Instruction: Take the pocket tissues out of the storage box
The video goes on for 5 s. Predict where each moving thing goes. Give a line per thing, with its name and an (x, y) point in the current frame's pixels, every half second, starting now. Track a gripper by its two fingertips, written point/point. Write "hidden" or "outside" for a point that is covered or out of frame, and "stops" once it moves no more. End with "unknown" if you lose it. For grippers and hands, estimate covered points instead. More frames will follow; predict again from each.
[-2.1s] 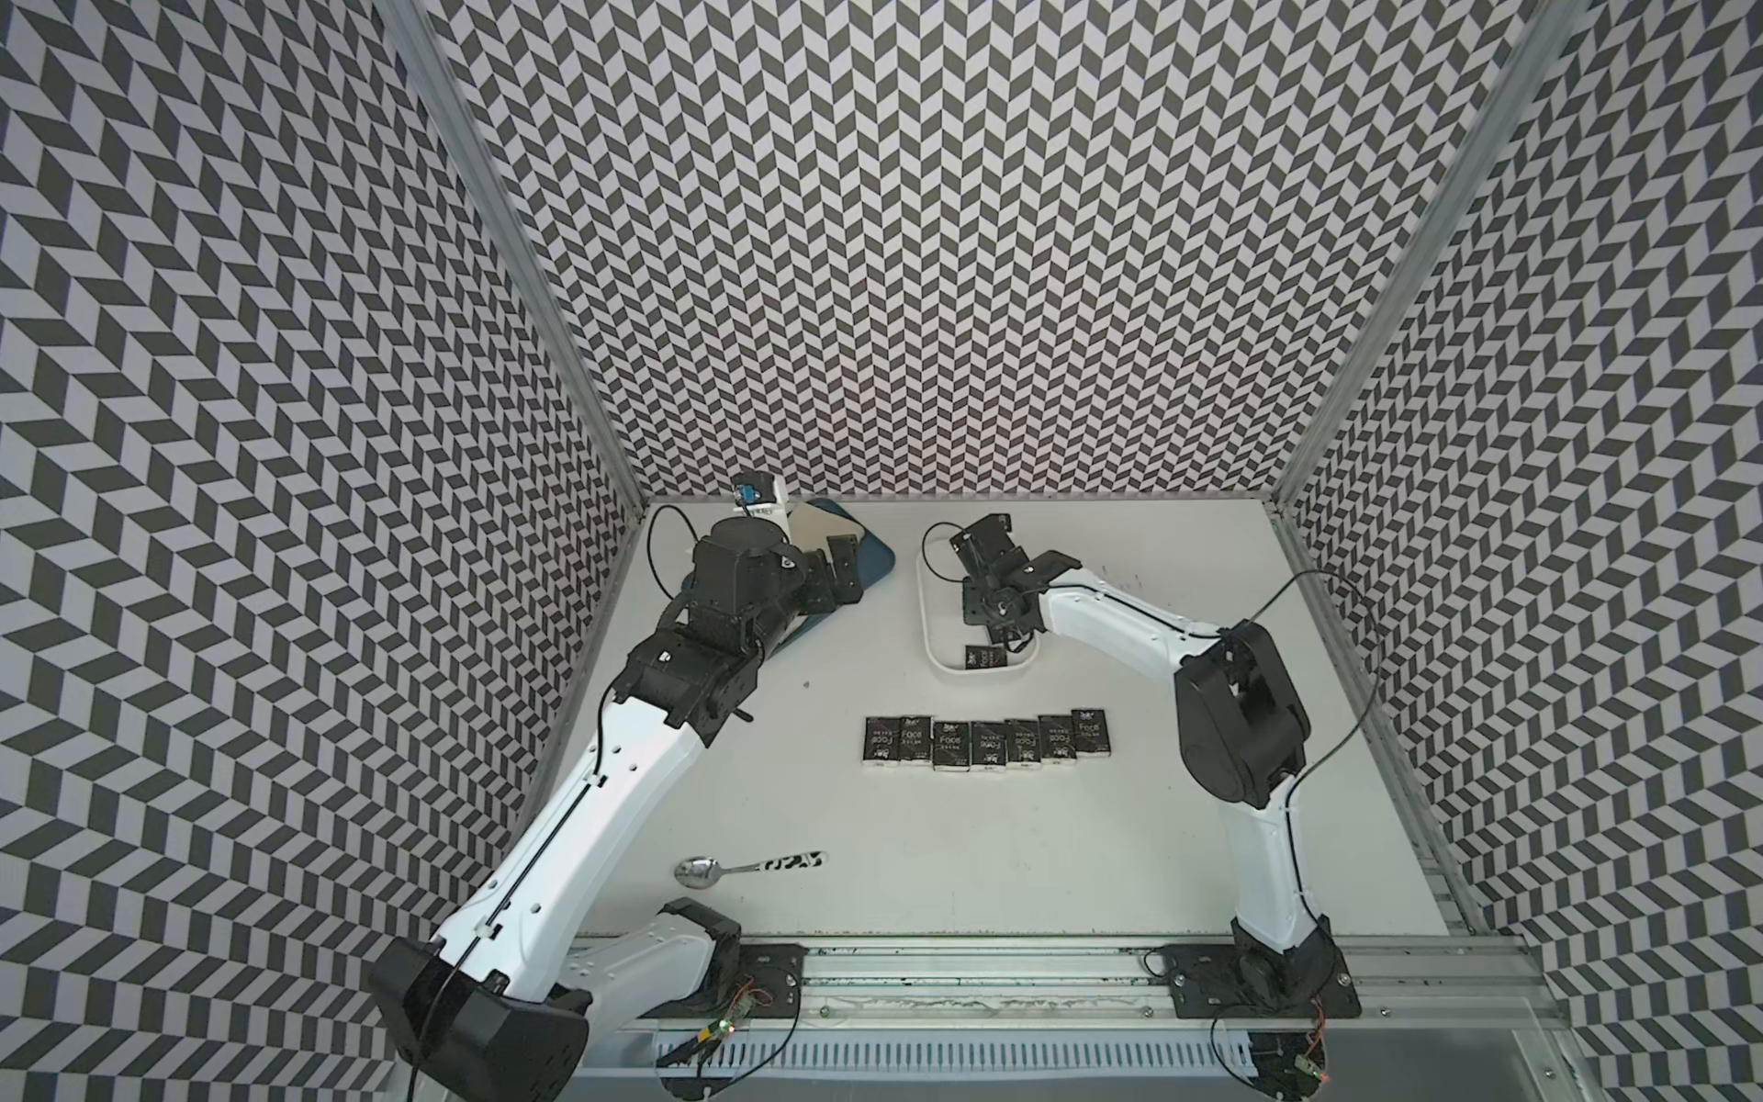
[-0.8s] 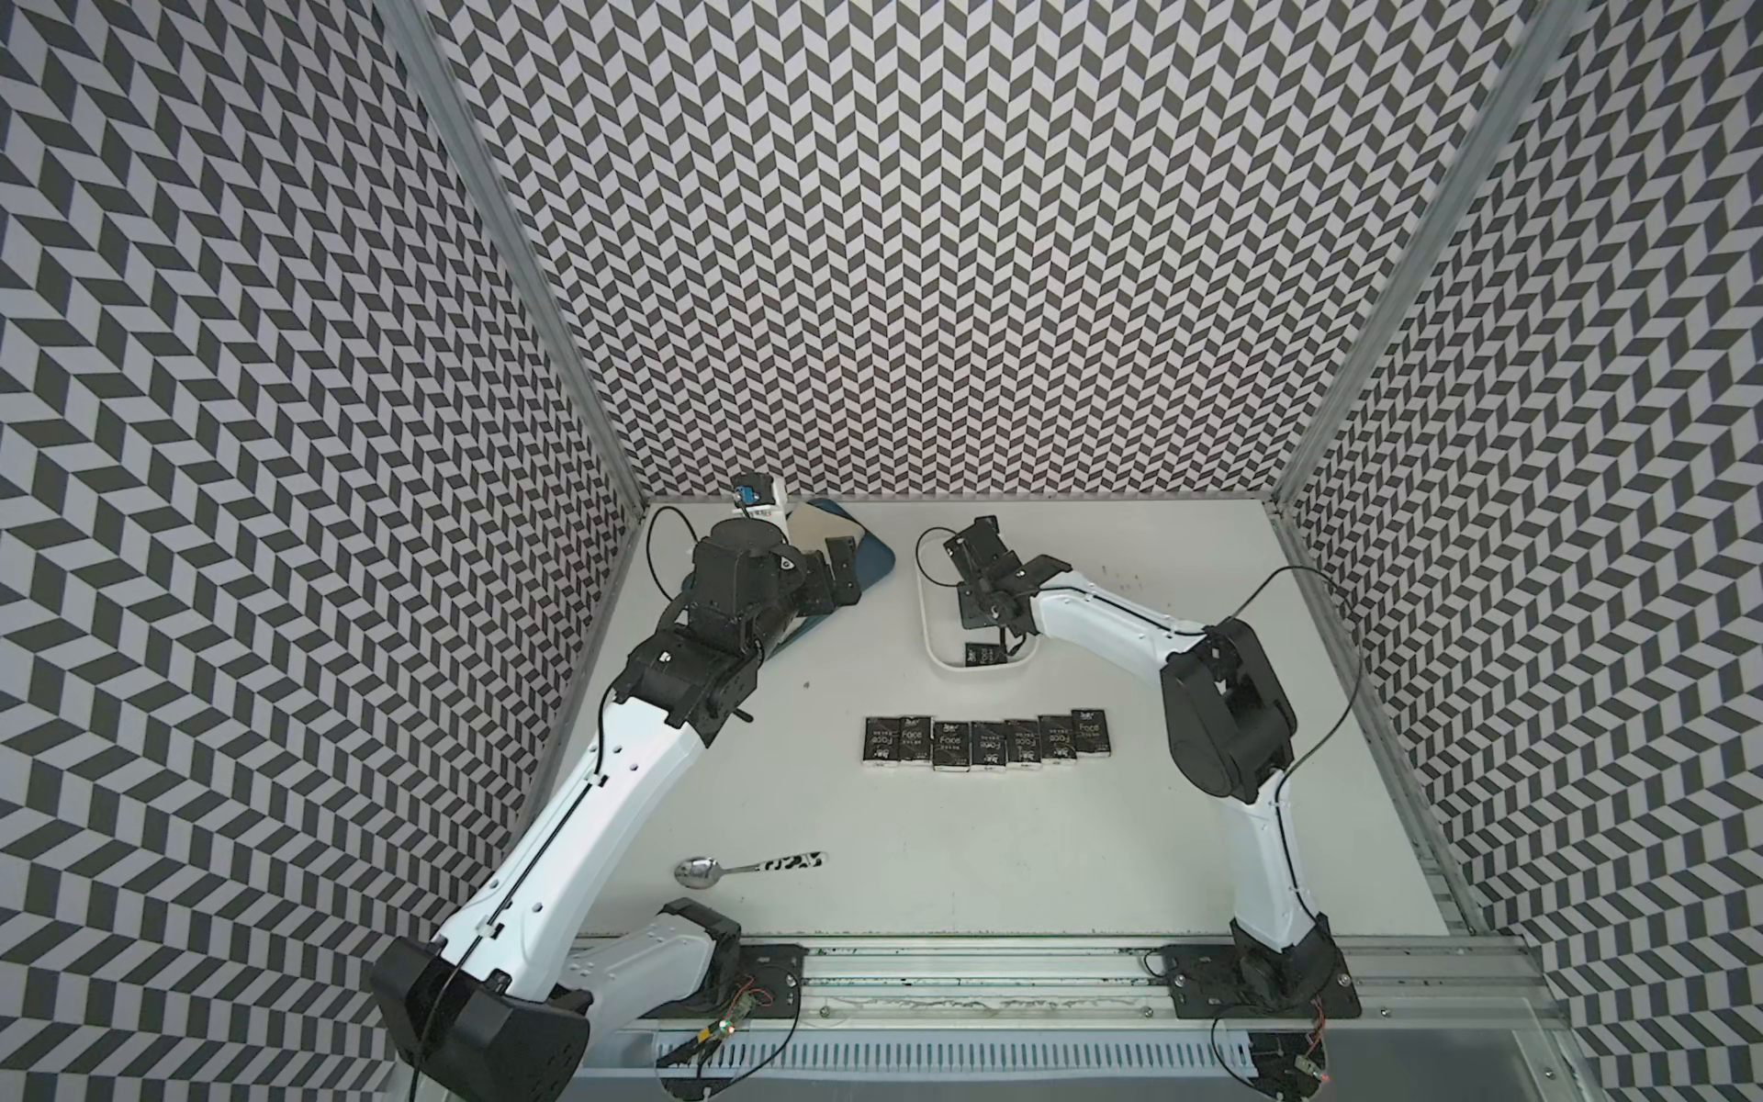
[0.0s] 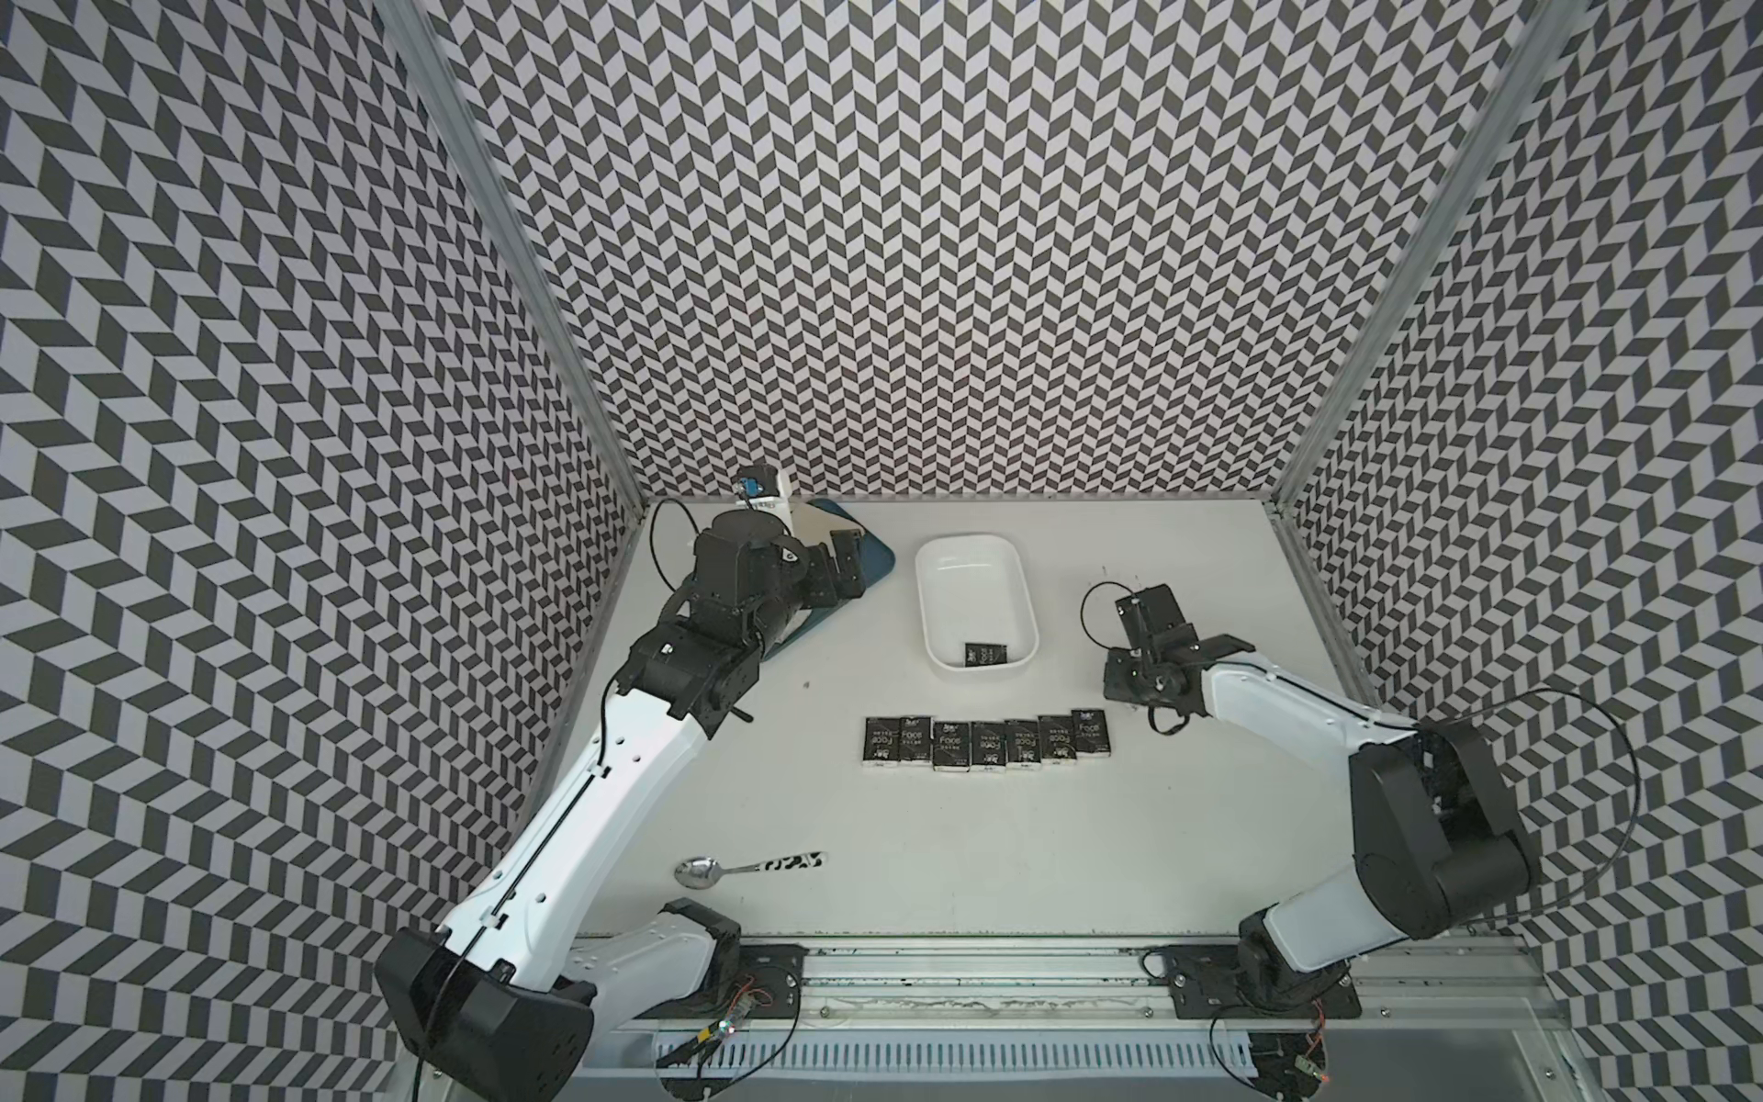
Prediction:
black pocket tissue pack: (1121, 675) (1131, 701) (1135, 712) (1135, 720) (1136, 727) (1137, 732) (1138, 733) (1132, 729) (1124, 725) stops
robot's right gripper: (1126, 679)/(1130, 680) (1122, 691)/(1147, 697) (1131, 700)/(1154, 708) (1130, 714)/(1147, 720) (1132, 730)/(1151, 736) (1134, 727)/(1160, 735) (1135, 735)/(1158, 743) (1132, 728)/(1148, 731) (1124, 724)/(1140, 727) (1110, 724)/(1126, 727) (1106, 668)/(1133, 672)

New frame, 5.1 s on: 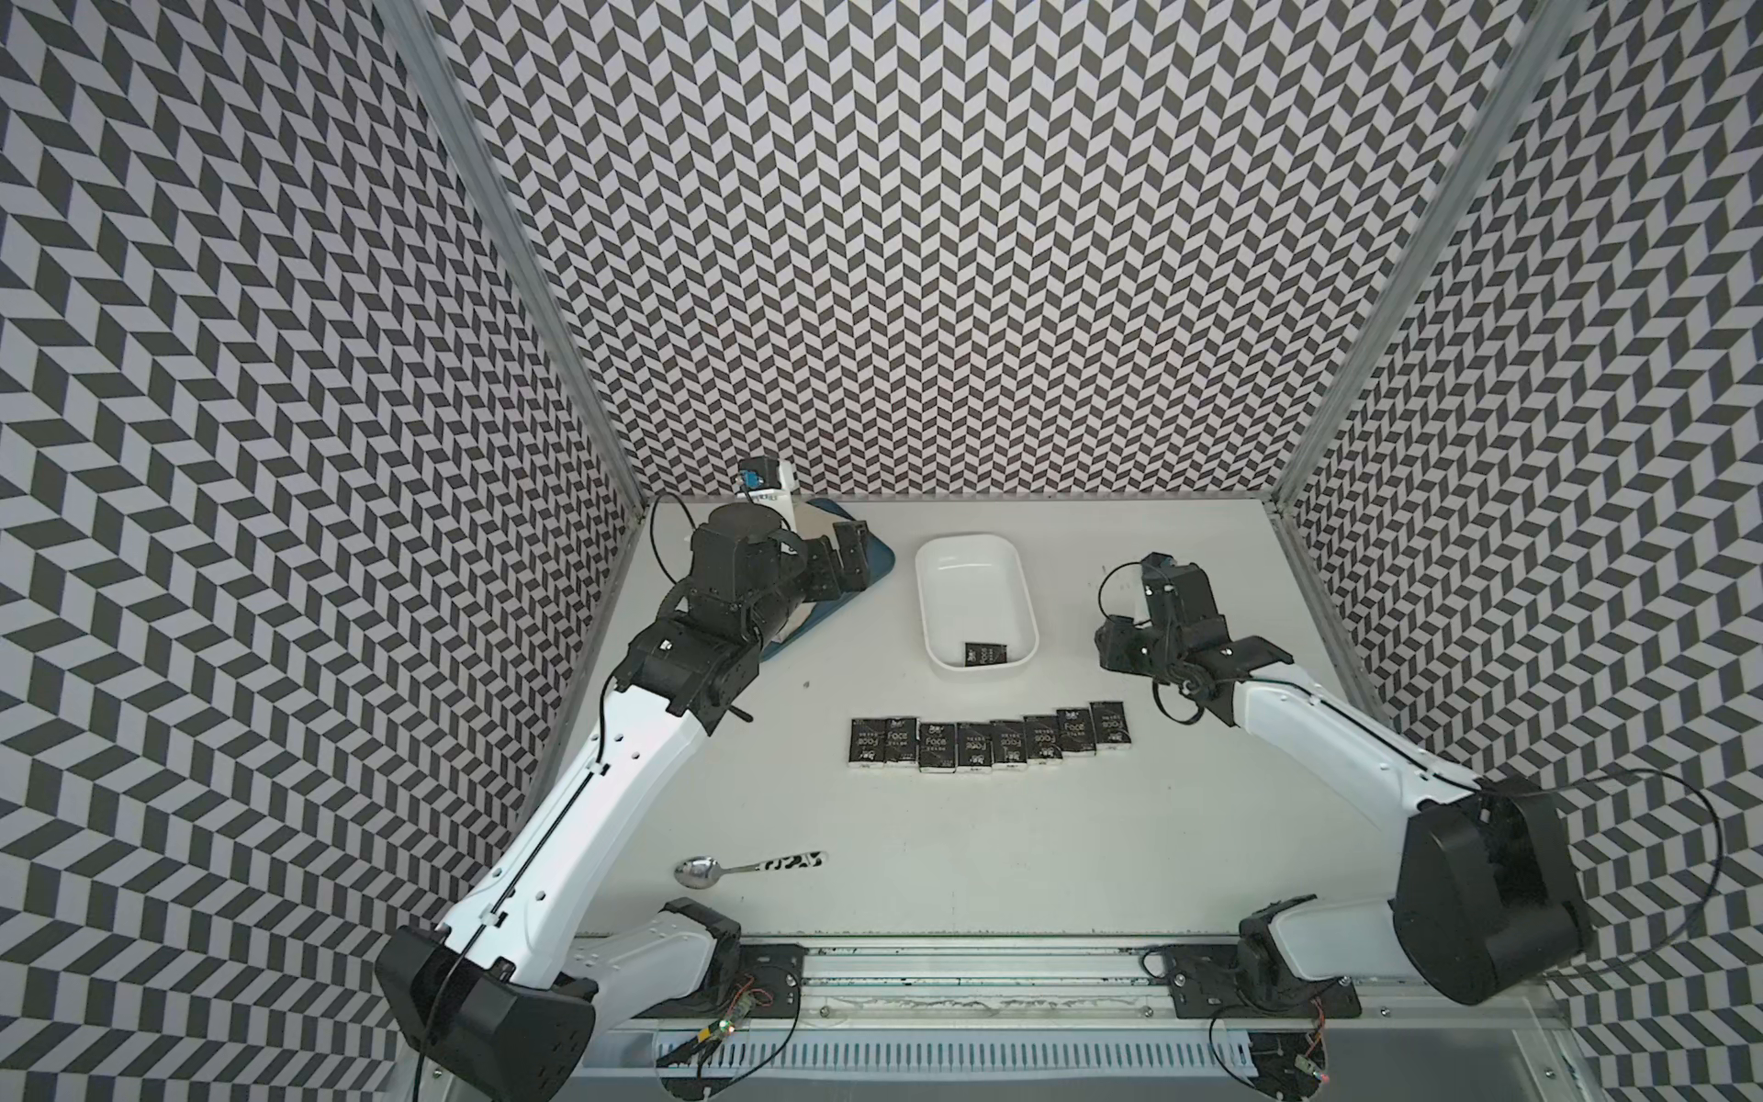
white storage box: (975, 603) (975, 603) (972, 598) (970, 576) (971, 575) (972, 573) stops
black pocket tissue pack: (986, 656) (986, 656) (983, 650) (983, 620) (985, 620) (986, 620) (985, 615) (989, 606) stops
robot's right gripper: (1094, 639)/(1121, 642) (1016, 609)/(1042, 610) (1023, 609)/(1028, 608) (1020, 571)/(1041, 566) (1030, 575)/(1067, 579) (1005, 629)/(1037, 644) (985, 618)/(1010, 635) (1012, 607)/(1022, 613) (1037, 591)/(1050, 598) (1003, 595)/(1029, 610) (1007, 600)/(1023, 611)

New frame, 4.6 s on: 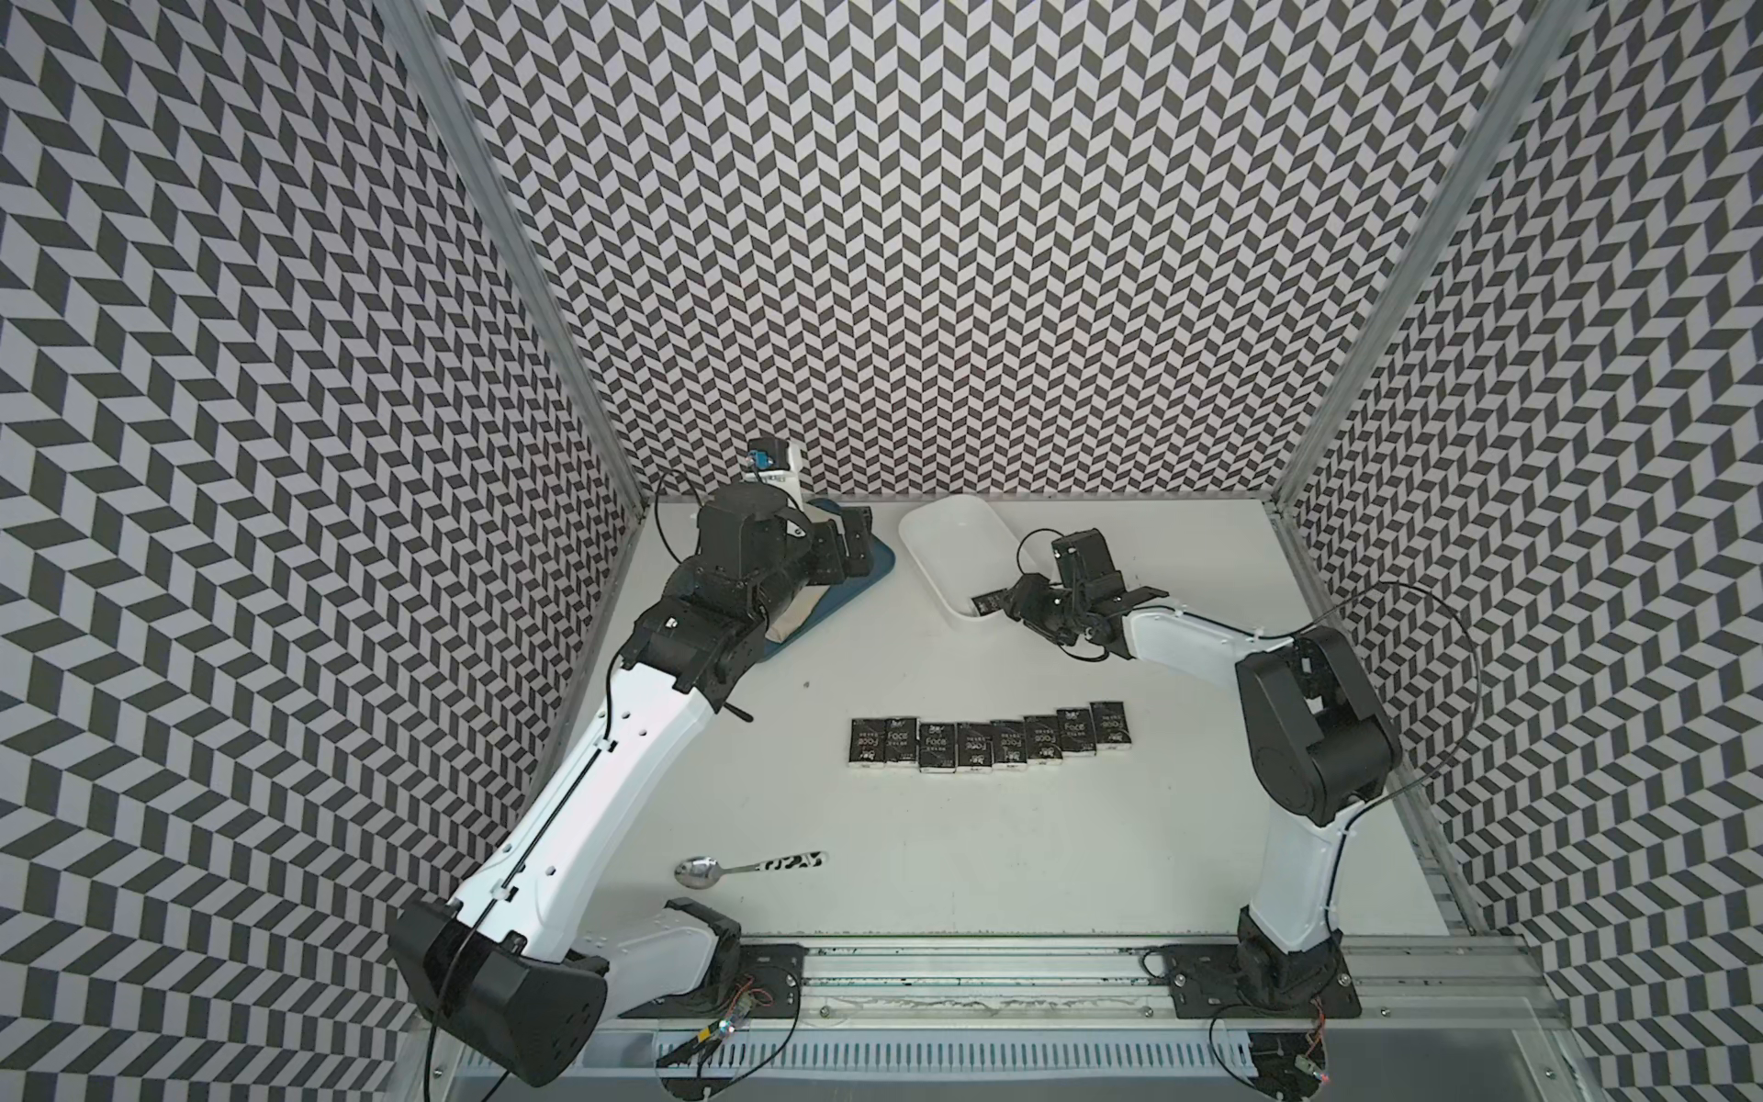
white storage box: (970, 559) (964, 562) (992, 603) stops
black pocket tissue pack: (992, 601) (997, 601) (1041, 617) (1046, 619) (1047, 620) hidden hidden (1036, 562) (1122, 621) (1150, 703) (1154, 706)
robot's right gripper: (1002, 599)/(1028, 614) (1013, 599)/(1025, 608) (1055, 602)/(1064, 607) (1068, 565)/(1093, 570) (1006, 590)/(1038, 588) (1019, 605)/(1042, 603) (1023, 600)/(1026, 599) (1024, 559)/(1026, 559) (1131, 629)/(1133, 629) (1137, 679)/(1158, 683) (1147, 699)/(1175, 709)

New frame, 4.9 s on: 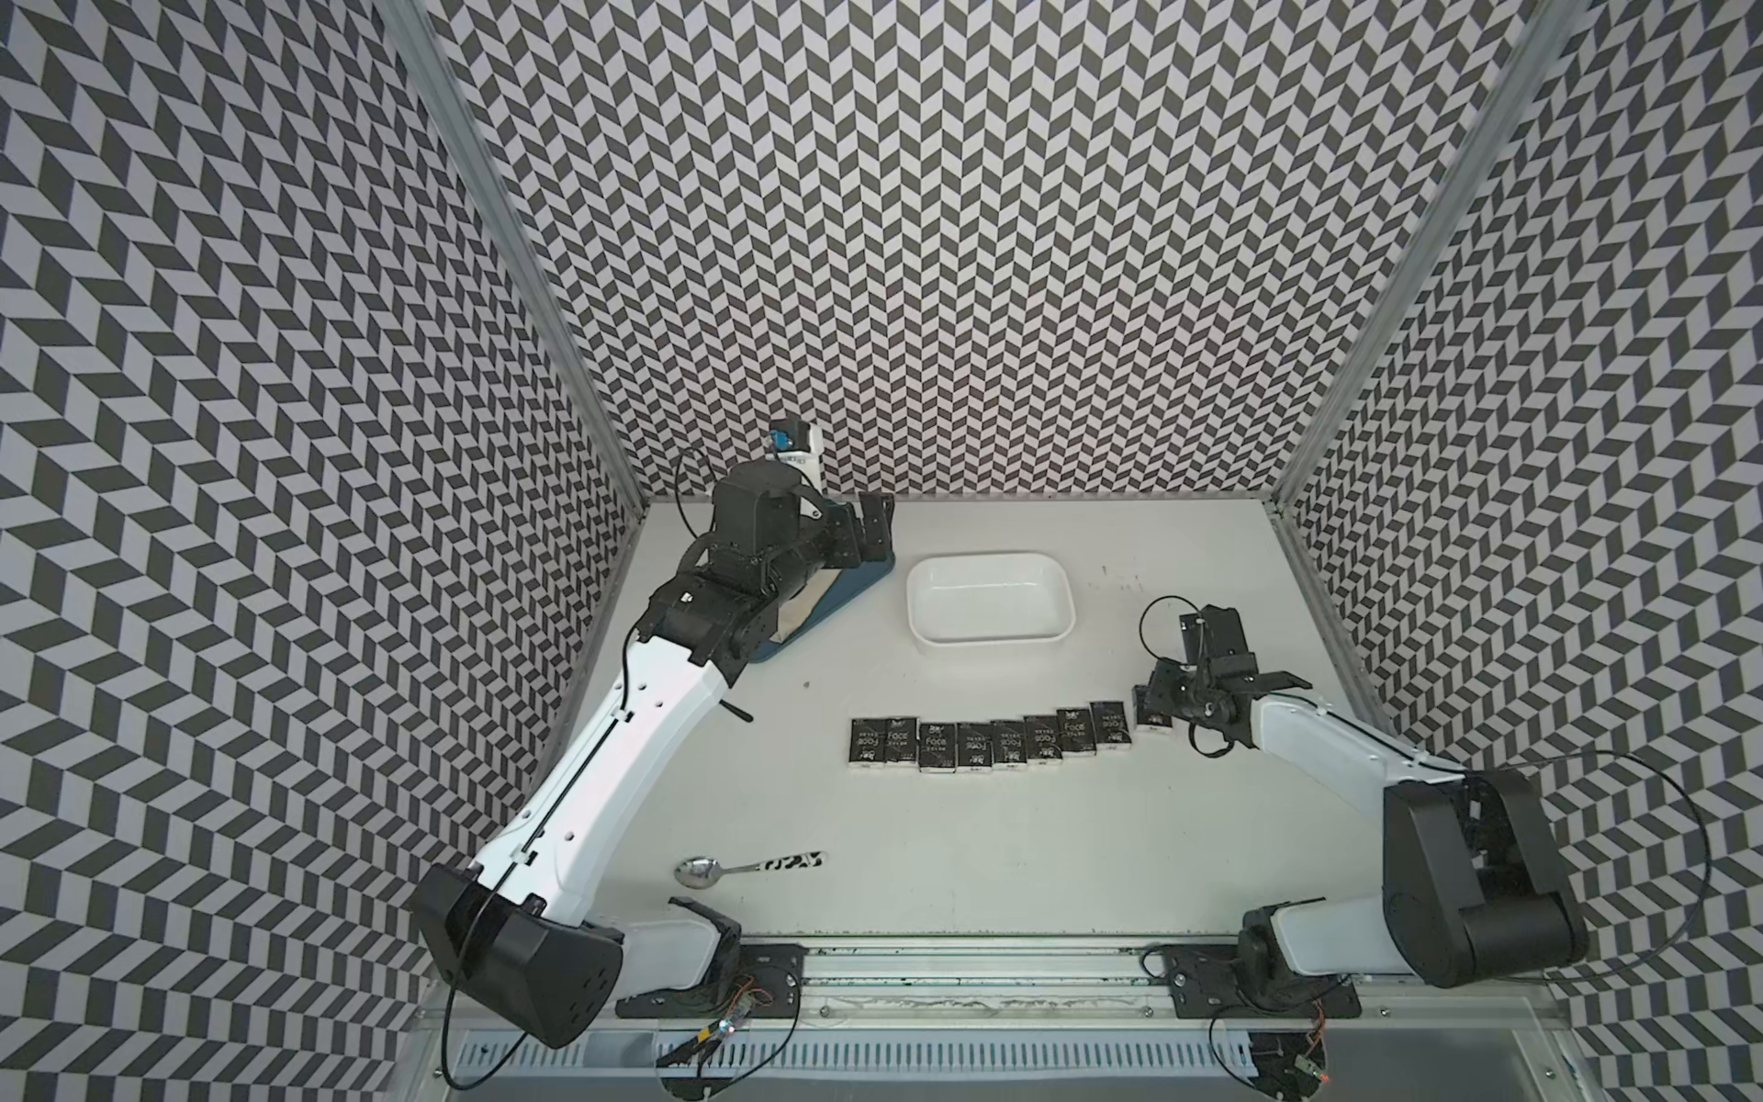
robot's right gripper: (1149, 685)/(1176, 695) (1147, 705)/(1162, 711) (1153, 719)/(1167, 725) (1155, 702)/(1180, 711) (1147, 714)/(1170, 722) (1143, 702)/(1169, 711) (1135, 670)/(1162, 678) (1134, 683)/(1159, 689) (1131, 692)/(1154, 697) (1119, 637)/(1148, 644) (1053, 597)/(1083, 602)

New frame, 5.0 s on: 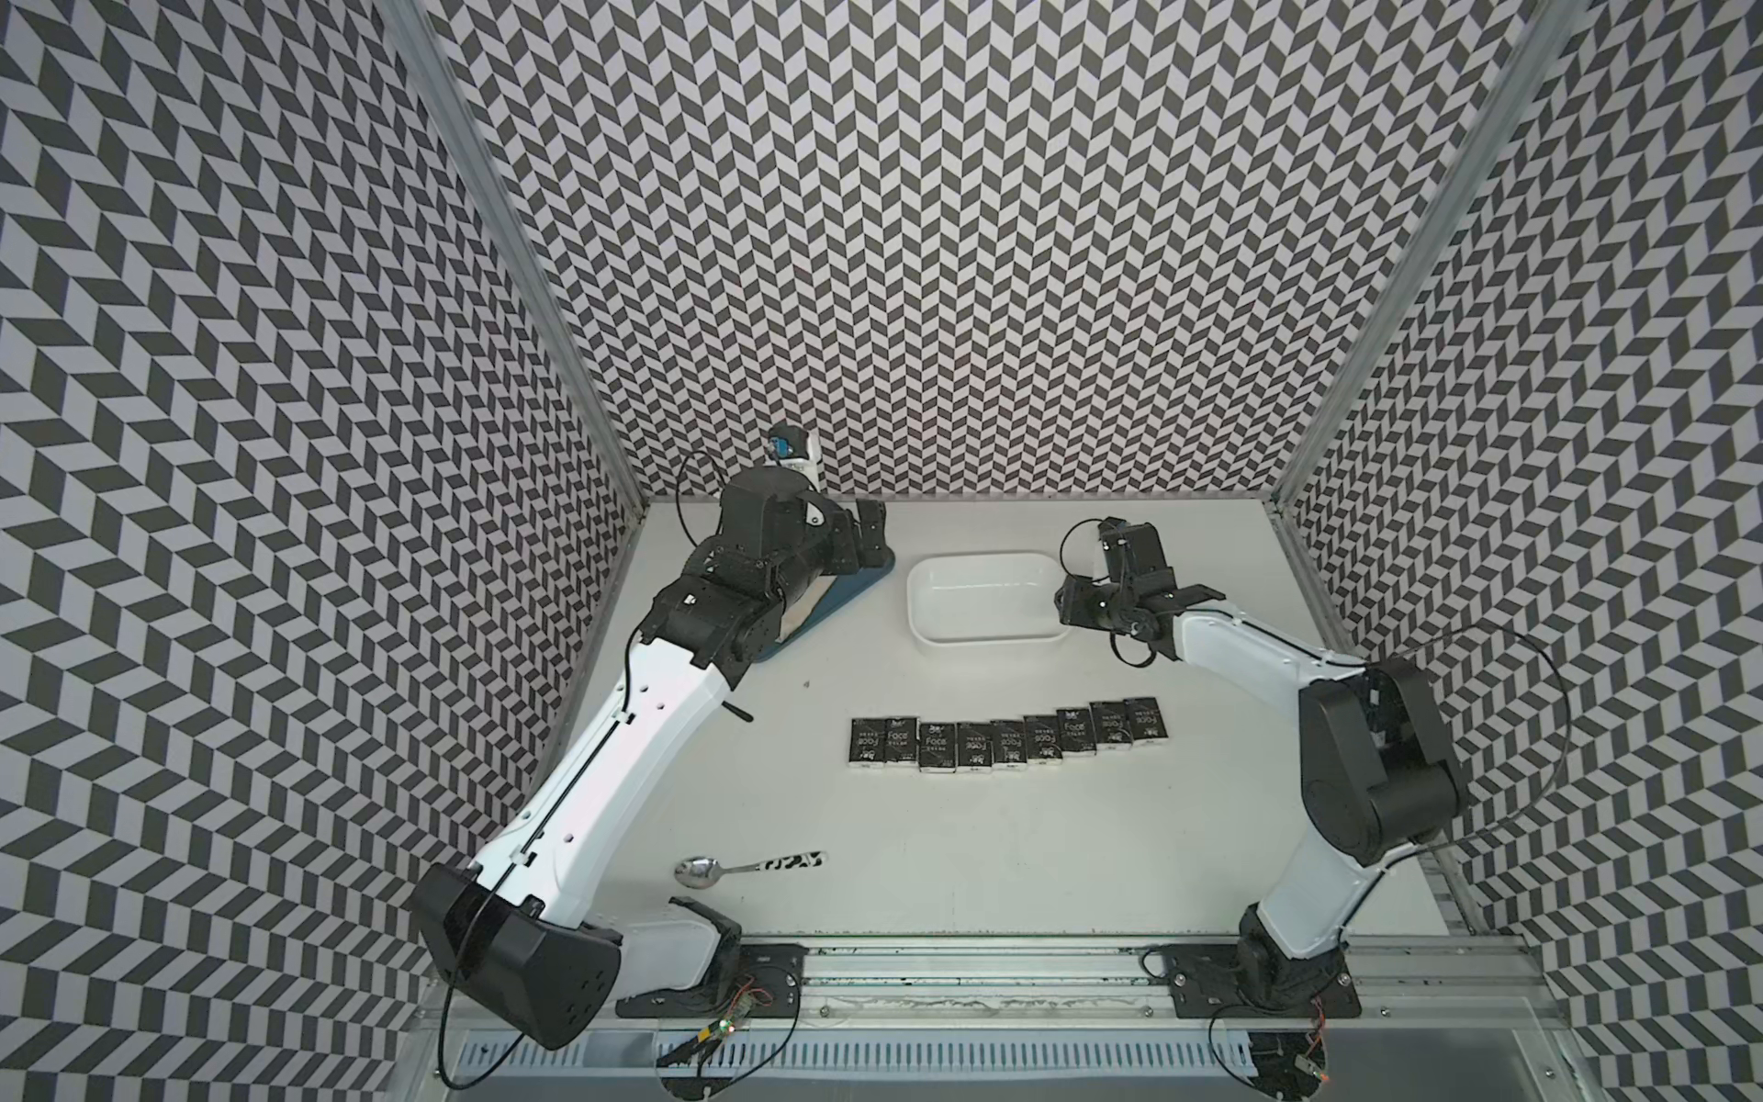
robot's right gripper: (1056, 598)/(1084, 602) (1041, 593)/(1067, 595) (1043, 591)/(1069, 593) (1045, 586)/(1074, 588) (1057, 606)/(1065, 606) (1062, 561)/(1086, 559) (1051, 602)/(1085, 612) (1019, 616)/(1046, 634) (1019, 600)/(1035, 614) (1049, 596)/(1059, 603) (1030, 583)/(1050, 599)

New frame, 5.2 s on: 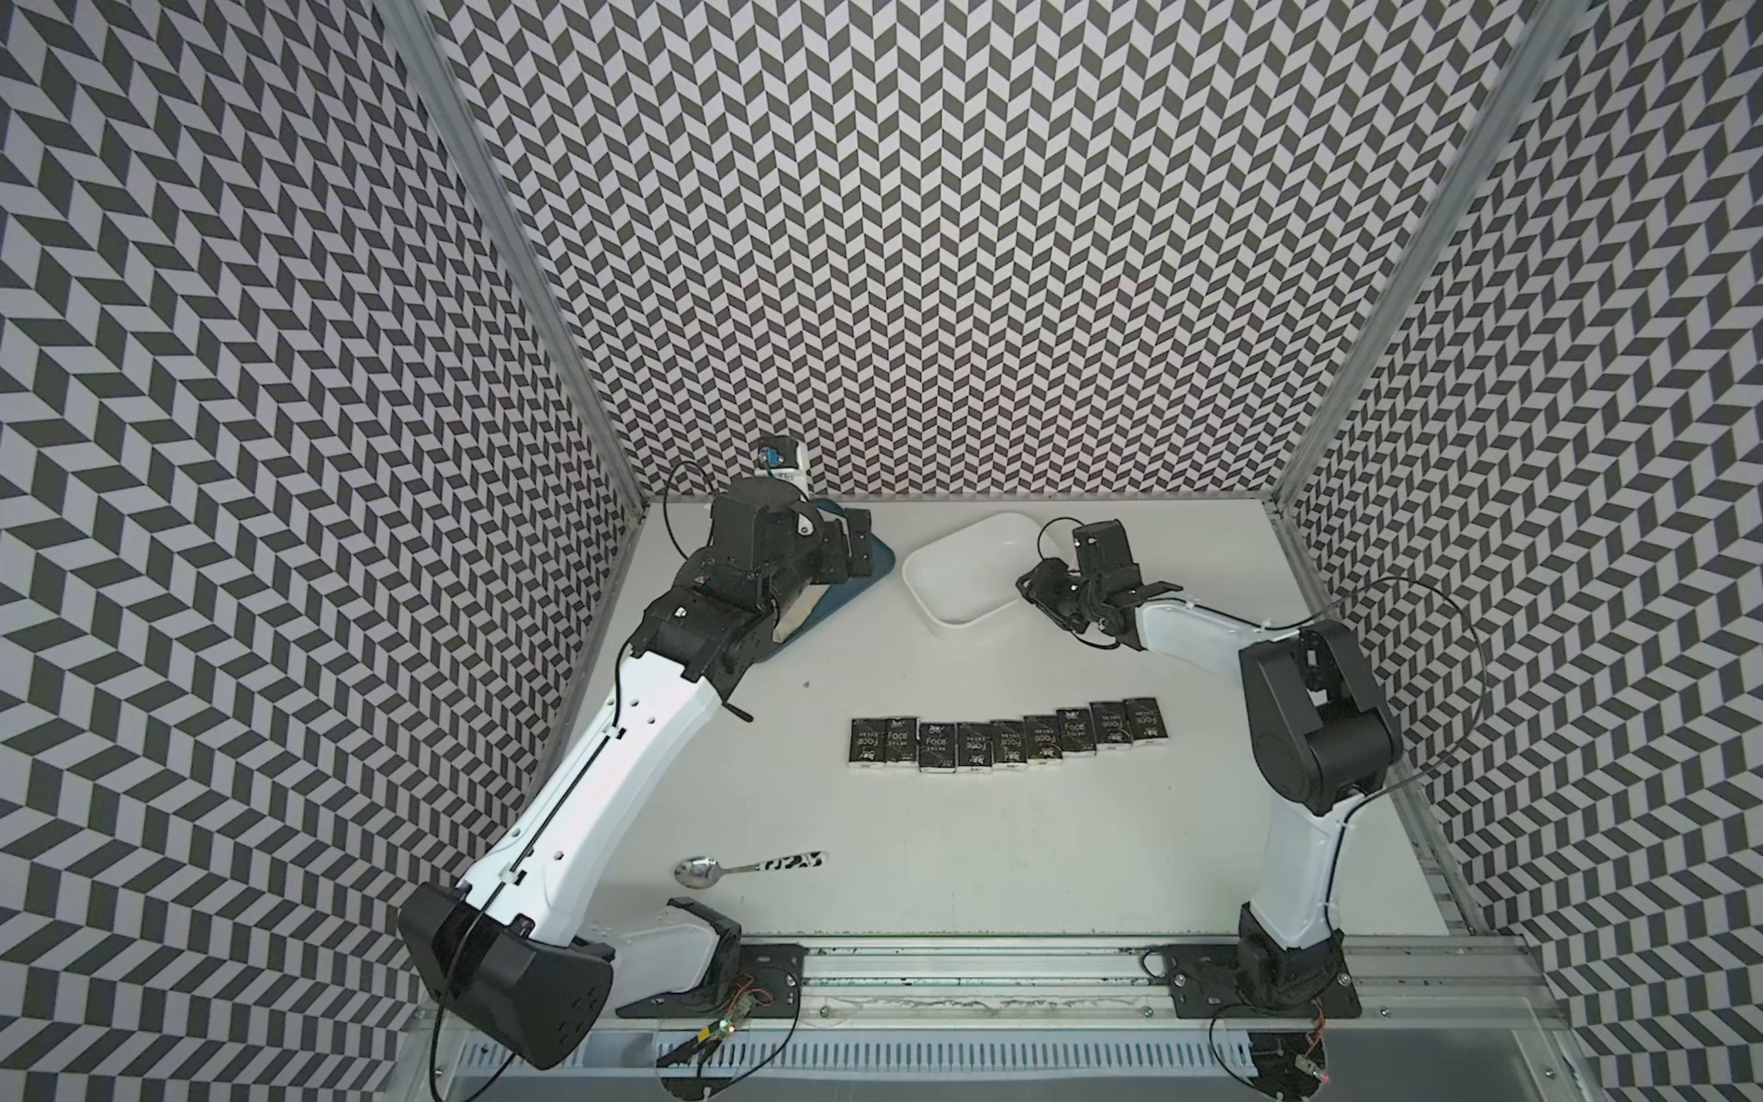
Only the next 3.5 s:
robot's left gripper: (789, 519)/(868, 517) (775, 514)/(855, 510) (773, 513)/(853, 510) (772, 520)/(851, 516) (757, 573)/(829, 563) (717, 617)/(787, 602) (679, 637)/(749, 622) (707, 636)/(775, 631)
robot's right gripper: (1018, 582)/(1039, 599) (1024, 588)/(1033, 596) (1049, 579)/(1059, 585) (1063, 551)/(1093, 563) (1113, 576)/(1179, 588) (1180, 622)/(1252, 635) (1169, 643)/(1239, 650) (1169, 621)/(1239, 627)

